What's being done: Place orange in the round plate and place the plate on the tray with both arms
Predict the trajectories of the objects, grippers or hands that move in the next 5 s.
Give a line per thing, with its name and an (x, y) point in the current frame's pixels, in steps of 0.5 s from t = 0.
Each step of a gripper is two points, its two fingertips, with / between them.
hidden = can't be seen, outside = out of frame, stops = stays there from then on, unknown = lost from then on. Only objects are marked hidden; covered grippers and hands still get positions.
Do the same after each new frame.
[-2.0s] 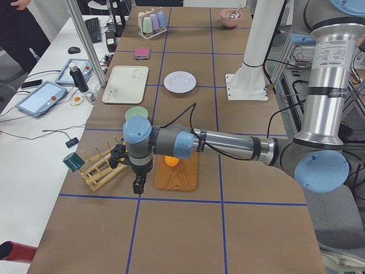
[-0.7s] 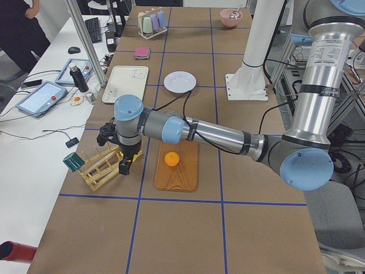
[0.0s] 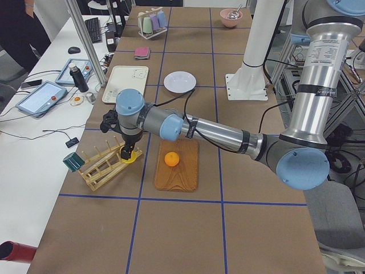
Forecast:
orange: (172, 159) (172, 159) (172, 159) (172, 159) (172, 158) (172, 156) (173, 130) (175, 103) (177, 80) (181, 77) (179, 81)
robot's left gripper: (130, 155)/(138, 138) (142, 152)/(147, 137) (160, 162)/(164, 148) (168, 165)/(172, 152) (171, 167)/(175, 153) (172, 165)/(176, 153) (170, 143)/(174, 132) (172, 107)/(173, 97) (179, 86)/(179, 78) (182, 82)/(182, 76) (181, 86)/(180, 79)
robot's right gripper: (171, 7)/(170, 2) (171, 13)/(171, 8) (173, 15)/(172, 10) (173, 16)/(172, 11) (173, 16)/(172, 11) (173, 16)/(172, 11) (173, 16)/(172, 11) (173, 17)/(172, 13) (173, 19)/(173, 14) stops

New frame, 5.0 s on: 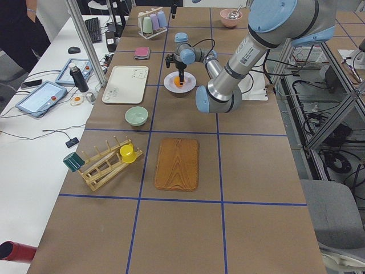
robot's left gripper: (181, 86)/(180, 80) (180, 85)/(180, 76) (162, 98)/(165, 88) (129, 141)/(139, 129) (124, 182)/(134, 164) (138, 203)/(147, 182) (149, 211)/(155, 189) (151, 214)/(158, 192) stops
robot's right gripper: (174, 20)/(173, 16) (174, 22)/(174, 17) (176, 27)/(177, 25) (181, 40)/(184, 40) (192, 52)/(196, 54) (200, 59)/(203, 63) (200, 66)/(203, 70) (190, 71)/(194, 74) (189, 73)/(193, 76) (188, 75)/(191, 77) (186, 78)/(189, 80)

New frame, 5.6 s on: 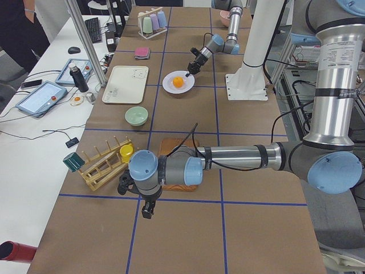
orange: (178, 82) (167, 78) (157, 75) (146, 71) (129, 77) (124, 80) stops
white round plate: (179, 82) (168, 78) (158, 75) (148, 71) (132, 76) (127, 79) stops
robot's left gripper: (151, 214)/(158, 192) (151, 213)/(158, 192) (150, 212)/(157, 191) (149, 212)/(156, 190) (148, 211)/(155, 189) (148, 210)/(154, 189) (147, 209)/(154, 188) (147, 209)/(153, 187) (148, 205)/(155, 184) (155, 204)/(162, 184) (160, 201)/(166, 180)
robot's right gripper: (186, 78)/(187, 79) (185, 74)/(186, 75) (181, 68)/(181, 69) (162, 66)/(162, 67) (143, 72)/(144, 72) (138, 76)/(138, 76) (139, 73)/(143, 75) (145, 67)/(151, 64) (143, 45)/(146, 40) (147, 20)/(147, 15) (163, 8)/(162, 3)

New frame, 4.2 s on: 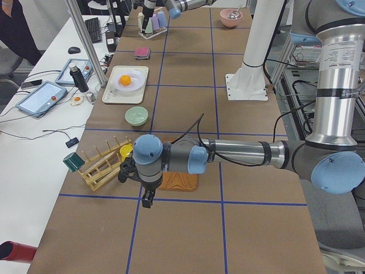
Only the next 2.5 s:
robot's left gripper: (150, 204)/(157, 183) (158, 203)/(165, 182) (159, 199)/(166, 179) (162, 196)/(169, 175) (163, 197)/(169, 176) (164, 198)/(170, 177)
robot's right gripper: (144, 35)/(146, 30) (151, 14)/(151, 9) (170, 7)/(169, 2) (177, 7)/(176, 2) stops

